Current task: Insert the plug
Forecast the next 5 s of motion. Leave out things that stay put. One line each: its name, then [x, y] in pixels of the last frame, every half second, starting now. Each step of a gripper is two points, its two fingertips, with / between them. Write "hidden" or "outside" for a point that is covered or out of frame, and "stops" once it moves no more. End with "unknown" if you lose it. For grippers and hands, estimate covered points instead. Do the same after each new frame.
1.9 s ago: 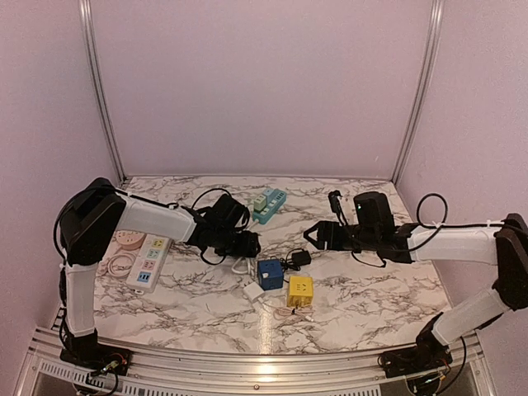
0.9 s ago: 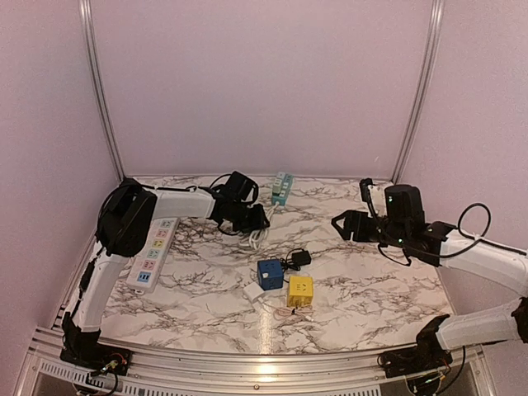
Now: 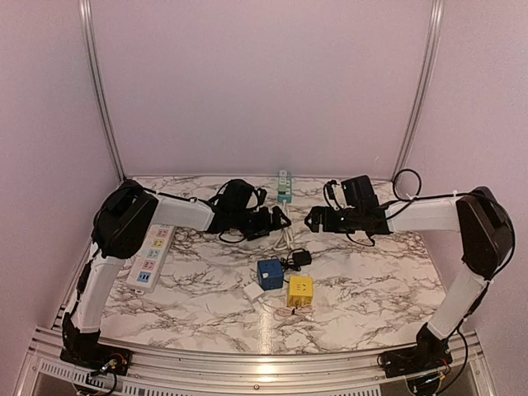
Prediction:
teal power strip with white cord: [284, 187] [284, 187] [284, 187] [288, 189] [313, 199] [334, 208] [341, 211] stops
robot's left gripper: [267, 231]/[288, 223] [215, 232]/[235, 221] [179, 252]/[198, 241] [164, 258]/[183, 247] [163, 263]/[182, 252] [165, 263]/[184, 252] [167, 262]/[185, 251] [167, 260]/[185, 249] [161, 256]/[178, 244] [161, 260]/[178, 248] [161, 260]/[178, 249]
robot's right gripper: [306, 221]/[331, 223] [283, 221]/[307, 220] [278, 231]/[296, 227] [289, 230]/[301, 226] [336, 233]/[349, 232] [369, 250]/[382, 251] [368, 256]/[385, 258] [355, 220]/[381, 220] [335, 203]/[359, 201] [332, 213]/[352, 209] [338, 215]/[352, 212]

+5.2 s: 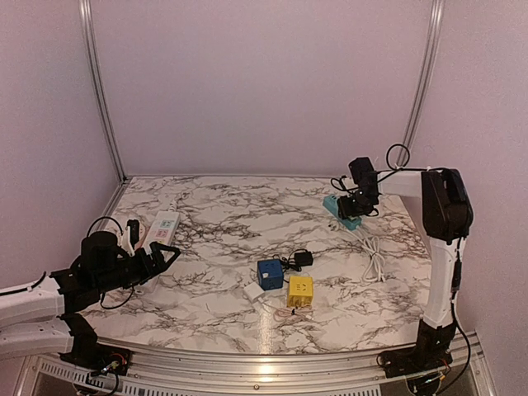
teal power strip with white cord: [342, 211] [367, 211] [386, 215] [391, 216] [391, 216] [391, 216] [391, 216] [391, 216] [391, 216] [393, 216] [397, 215]
robot's right gripper: [341, 216]/[355, 213] [366, 219]/[381, 217] [384, 221]/[399, 220] [386, 217]/[405, 216] [358, 190]/[375, 188] [344, 252]/[358, 250] [358, 258]/[370, 260] [379, 258]/[389, 260] [388, 262]/[390, 262] [398, 261]/[398, 261] [414, 263]/[416, 263]

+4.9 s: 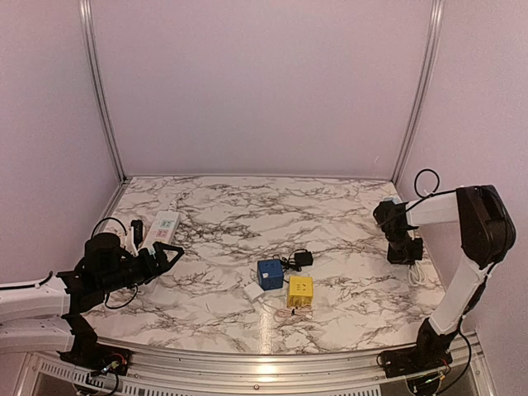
white power strip with coloured sockets: [153, 252] [153, 252] [153, 252] [153, 252] [153, 252] [153, 252] [165, 250] [188, 247] [214, 246] [218, 249] [218, 250]
robot's left gripper: [165, 262]/[182, 251] [165, 262]/[182, 251] [155, 233]/[176, 221] [138, 229]/[166, 219] [137, 245]/[166, 240] [133, 257]/[163, 255] [146, 259]/[169, 258] [173, 256]/[197, 255] [203, 256]/[228, 254] [201, 264]/[232, 260] [183, 255]/[213, 248]
robot's right gripper: [412, 262]/[412, 262] [402, 257]/[413, 255] [373, 189]/[403, 194] [353, 203]/[379, 205] [350, 208]/[374, 208] [345, 208]/[369, 209] [343, 209]/[367, 209] [335, 214]/[359, 214] [292, 258]/[317, 247] [266, 266]/[293, 252] [257, 280]/[284, 266]

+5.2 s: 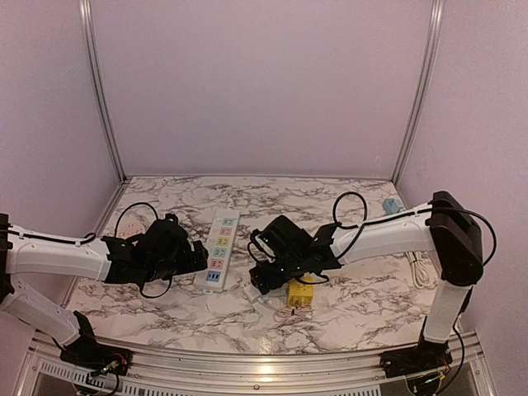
blue cube plug adapter: [270, 274] [267, 274] [266, 270] [268, 265] [270, 250] [272, 233] [268, 235] [267, 239] [265, 242] [266, 248] [267, 253]
robot's left gripper: [176, 260]/[206, 253] [173, 264]/[204, 258] [172, 262]/[202, 256] [171, 259]/[202, 253] [187, 244]/[211, 250] [222, 237]/[242, 257] [234, 233]/[251, 259] [239, 228]/[255, 258] [248, 239]/[261, 270] [250, 220]/[262, 250] [269, 223]/[279, 251]
robot's right gripper: [253, 282]/[278, 267] [262, 281]/[281, 257] [257, 277]/[276, 261] [262, 272]/[274, 263] [273, 249]/[278, 236] [279, 246]/[276, 228] [276, 250]/[273, 233] [273, 254]/[271, 236] [273, 259]/[268, 240] [272, 267]/[266, 248] [276, 269]/[270, 250]

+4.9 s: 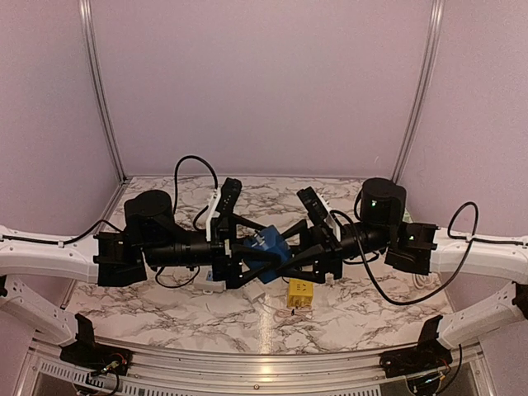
blue cube plug adapter: [267, 254] [267, 249] [267, 243] [267, 243] [266, 243] [263, 245] [259, 244] stops
robot's left gripper: [269, 232]/[280, 259] [269, 227]/[279, 254] [259, 233]/[268, 262] [247, 228]/[254, 260] [250, 224]/[258, 258] [250, 223]/[258, 257] [239, 213]/[246, 248] [232, 214]/[241, 248] [235, 220]/[240, 259] [244, 222]/[249, 261] [248, 227]/[255, 262]
robot's right gripper: [276, 270]/[270, 251] [276, 266]/[270, 246] [276, 261]/[270, 241] [276, 256]/[269, 236] [277, 260]/[268, 240] [274, 262]/[265, 243] [271, 260]/[262, 240] [266, 255]/[257, 236] [266, 253]/[258, 234] [267, 257]/[259, 238] [267, 259]/[258, 240]

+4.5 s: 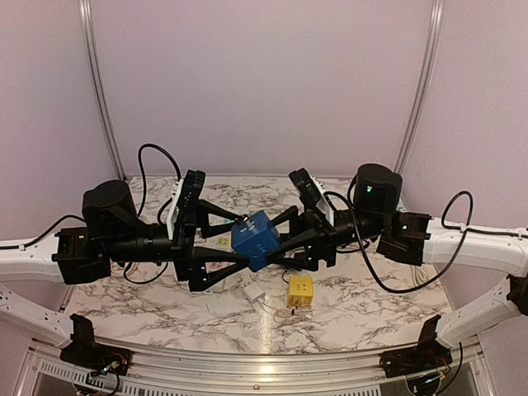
blue cube plug adapter: [256, 240] [256, 243] [257, 246] [259, 241] [259, 230] [259, 226] [261, 238] [264, 235] [266, 238] [267, 233] [269, 217]
robot's left gripper: [244, 222]/[249, 261] [248, 226]/[255, 263] [249, 228]/[253, 253] [250, 230]/[253, 250] [245, 222]/[253, 224] [246, 226]/[253, 214] [249, 243]/[256, 224] [255, 242]/[259, 221] [258, 245]/[261, 223] [247, 244]/[249, 214] [206, 221]/[218, 196]
robot's right gripper: [267, 257]/[259, 238] [267, 259]/[258, 239] [266, 262]/[258, 243] [266, 262]/[259, 242] [277, 253]/[282, 209] [289, 255]/[302, 205] [275, 264]/[282, 220] [268, 257]/[274, 223] [270, 250]/[273, 228] [268, 253]/[272, 229] [274, 232]/[283, 207]

